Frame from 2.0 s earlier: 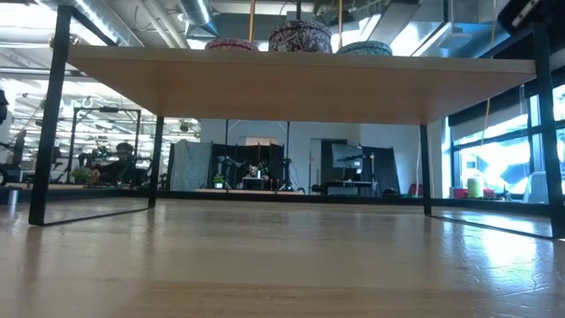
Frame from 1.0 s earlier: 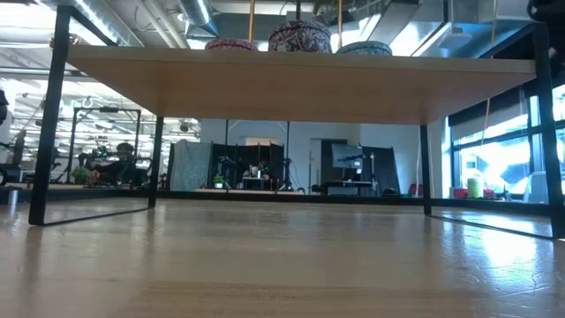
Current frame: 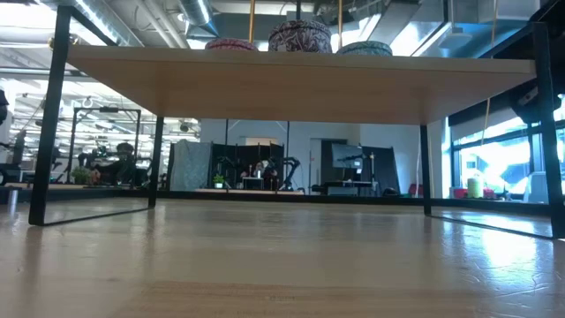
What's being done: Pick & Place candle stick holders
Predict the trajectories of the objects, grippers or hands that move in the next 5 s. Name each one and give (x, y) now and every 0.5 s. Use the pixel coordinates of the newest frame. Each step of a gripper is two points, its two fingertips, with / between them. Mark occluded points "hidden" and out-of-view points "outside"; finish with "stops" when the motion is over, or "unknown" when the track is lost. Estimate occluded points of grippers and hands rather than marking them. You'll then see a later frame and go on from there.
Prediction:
robot's right gripper: (524, 31)/(524, 31) (530, 30)/(530, 30) (551, 23)/(551, 23) (532, 28)/(532, 28) (484, 52)/(484, 52) (471, 61)/(471, 61) (458, 69)/(458, 69) stops

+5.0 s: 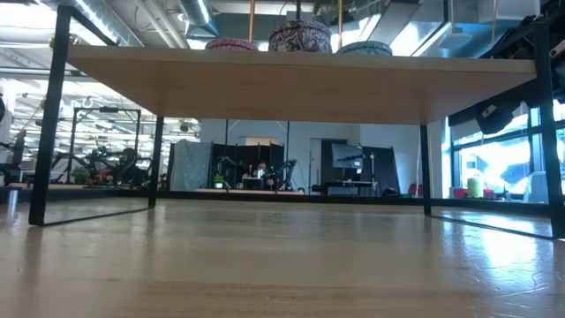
robot's left gripper: outside outside outside (132, 12)/(132, 12) (128, 30)/(128, 30) (125, 40)/(125, 40) (118, 47)/(118, 47) (119, 61)/(119, 61) stops

